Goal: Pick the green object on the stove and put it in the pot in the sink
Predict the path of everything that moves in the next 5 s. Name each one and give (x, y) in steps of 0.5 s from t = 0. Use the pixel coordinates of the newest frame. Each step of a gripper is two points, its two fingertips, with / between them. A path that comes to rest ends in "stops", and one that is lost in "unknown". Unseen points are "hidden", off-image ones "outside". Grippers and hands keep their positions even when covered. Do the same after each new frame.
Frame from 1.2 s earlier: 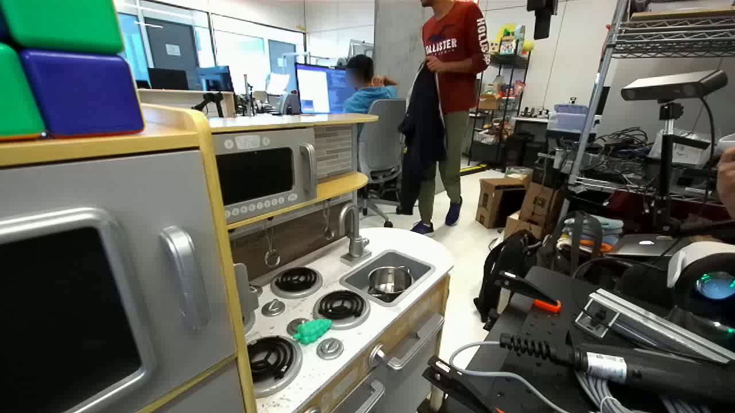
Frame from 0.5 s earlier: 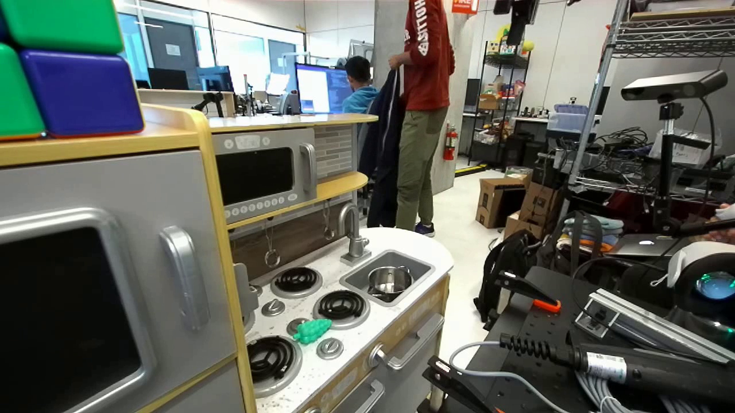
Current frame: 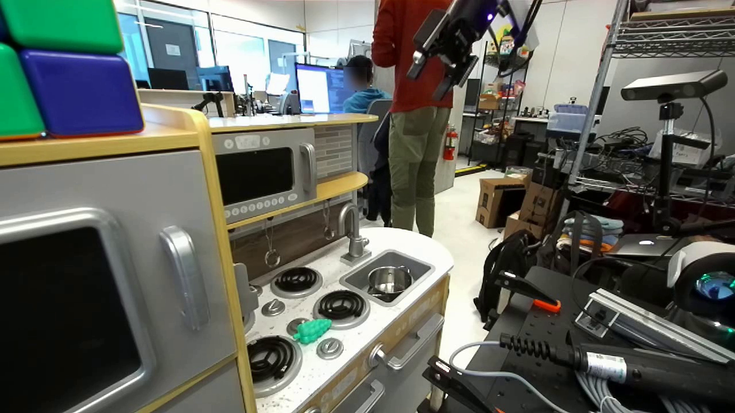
gripper: (434, 101)/(411, 81) (422, 126)/(398, 112) (426, 132)/(414, 120) (429, 147)/(419, 135) (446, 153)/(449, 150) (448, 158)/(467, 154) (417, 157)/(432, 163) (384, 205)/(397, 223) (363, 244)/(372, 265) (353, 247)/(361, 269) (315, 272)/(313, 300)

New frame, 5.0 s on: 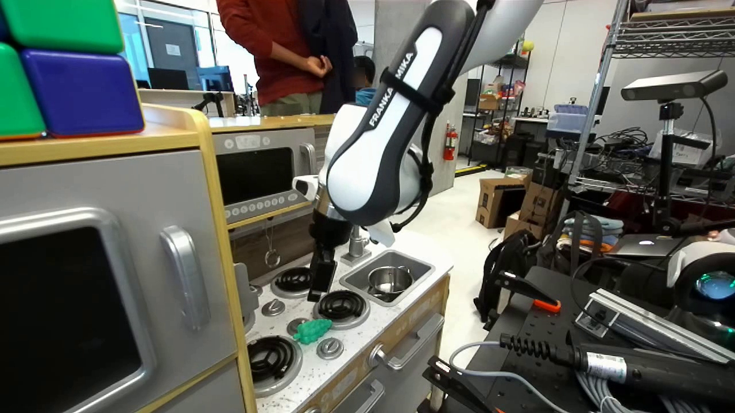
green toy grapes: (312, 330) (312, 330) (312, 330) (312, 330) (312, 328) (315, 323) (353, 285) (391, 247) (407, 243) (399, 257) (394, 268)
gripper: (315, 272)/(313, 300) (309, 290)/(312, 322) (312, 303)/(316, 334) (312, 307)/(314, 339) (315, 312)/(314, 341) (315, 324)/(313, 338) (332, 299)/(330, 311) (389, 247)/(385, 256) (411, 242)/(405, 250) (402, 259)/(395, 267) (398, 270)/(389, 279)

